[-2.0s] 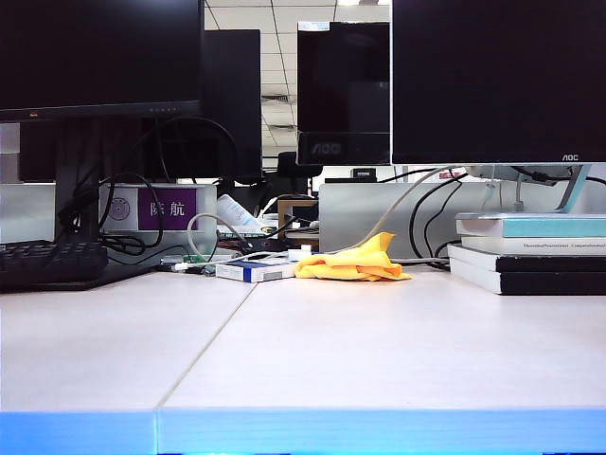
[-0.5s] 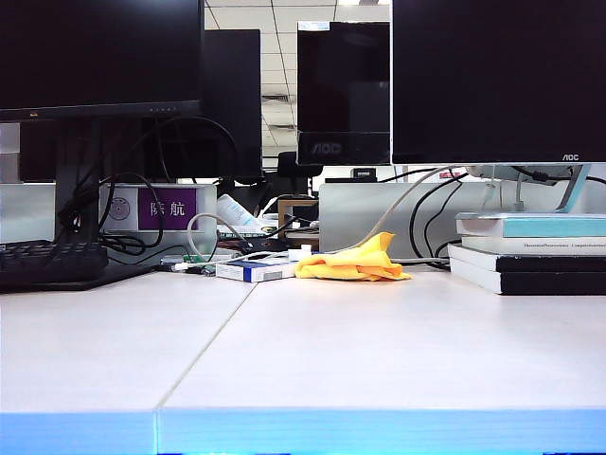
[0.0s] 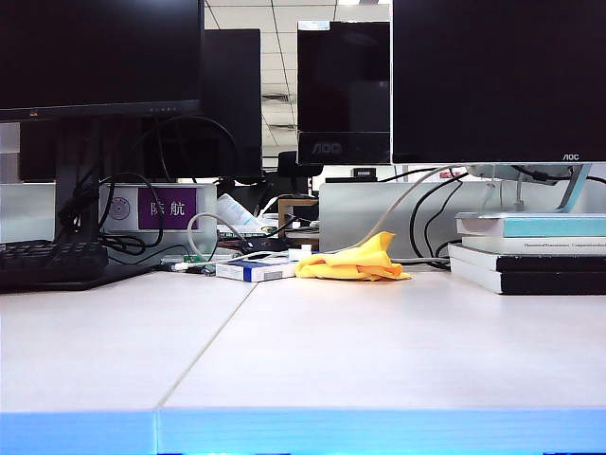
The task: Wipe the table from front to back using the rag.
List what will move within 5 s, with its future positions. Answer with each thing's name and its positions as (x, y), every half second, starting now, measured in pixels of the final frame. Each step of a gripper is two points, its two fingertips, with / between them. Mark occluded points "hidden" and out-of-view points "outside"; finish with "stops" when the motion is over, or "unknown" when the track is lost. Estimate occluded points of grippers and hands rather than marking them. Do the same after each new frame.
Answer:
yellow rag: (354, 262) (354, 262) (354, 262) (354, 262) (354, 263) (354, 264) (354, 264) (353, 266) (349, 268) (352, 272) (364, 276)
robot's right gripper: outside (393, 75)/(397, 76) (353, 204)/(357, 204) (331, 225)/(356, 225) (336, 256)/(360, 255) (345, 255)/(348, 254) (344, 265)/(347, 264) (345, 269)/(348, 268) (338, 274)/(341, 273) (336, 281)/(339, 281) (346, 292)/(349, 292)

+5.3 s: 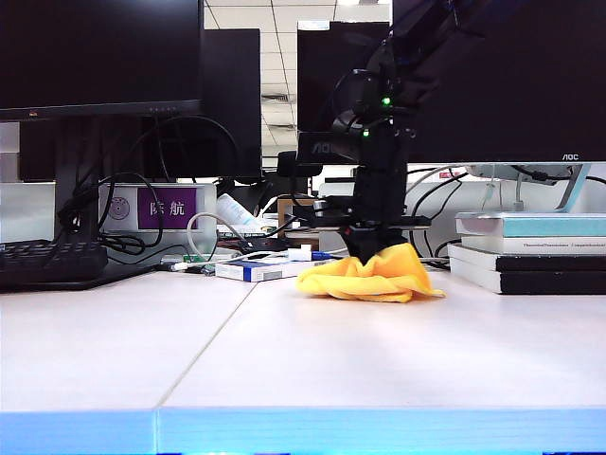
yellow rag: (371, 278) (380, 281) (393, 284) (412, 291) (438, 302) (448, 324) (440, 343) (437, 339) (431, 332) (421, 329) (426, 337)
robot's left gripper: outside outside outside outside outside outside outside outside outside outside (219, 10)/(219, 10)
robot's right gripper: (353, 295)/(356, 295) (361, 303)/(365, 304) (354, 314)/(359, 313) (392, 325)/(397, 325) (403, 337)/(408, 337) (400, 361)/(406, 362) (386, 391)/(393, 391) (396, 388)/(403, 389) (386, 355)/(392, 355) (351, 298)/(396, 300) (362, 218)/(404, 226)

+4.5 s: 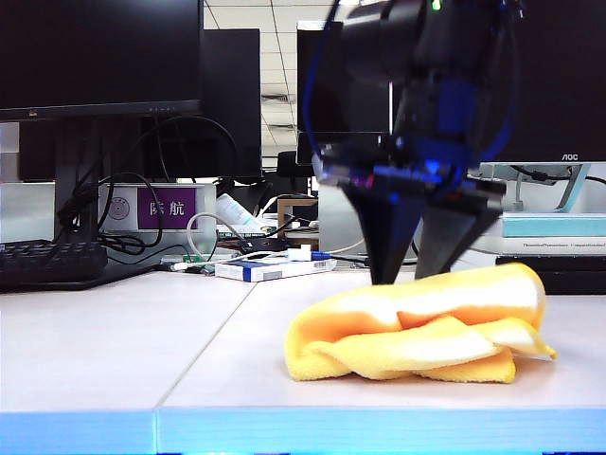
robot's left gripper: outside (219, 10)/(219, 10) (228, 23)/(228, 23) outside outside outside outside outside stops
robot's right gripper: (351, 298)/(396, 300) (362, 218)/(404, 226) (428, 127)/(433, 127) outside (594, 156)/(599, 157) outside outside outside outside outside outside

